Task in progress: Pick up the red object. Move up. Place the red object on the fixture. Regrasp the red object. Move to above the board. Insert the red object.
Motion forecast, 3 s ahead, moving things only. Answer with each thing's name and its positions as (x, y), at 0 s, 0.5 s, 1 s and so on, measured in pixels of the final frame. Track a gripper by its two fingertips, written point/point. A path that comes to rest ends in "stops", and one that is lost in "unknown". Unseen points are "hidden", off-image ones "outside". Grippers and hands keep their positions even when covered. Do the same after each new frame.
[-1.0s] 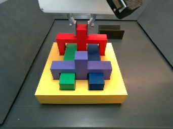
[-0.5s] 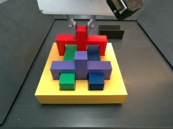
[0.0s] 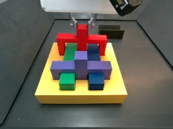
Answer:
red cross-shaped block: (82, 40) (81, 41) (81, 41) (81, 41) (81, 41) (83, 43) (82, 46)
robot gripper: (76, 36)/(89, 36) (75, 36)/(88, 36) (75, 36)/(88, 36) (75, 36)/(88, 36) (75, 36)/(88, 37) (77, 39)/(90, 39) (76, 41)/(89, 41)

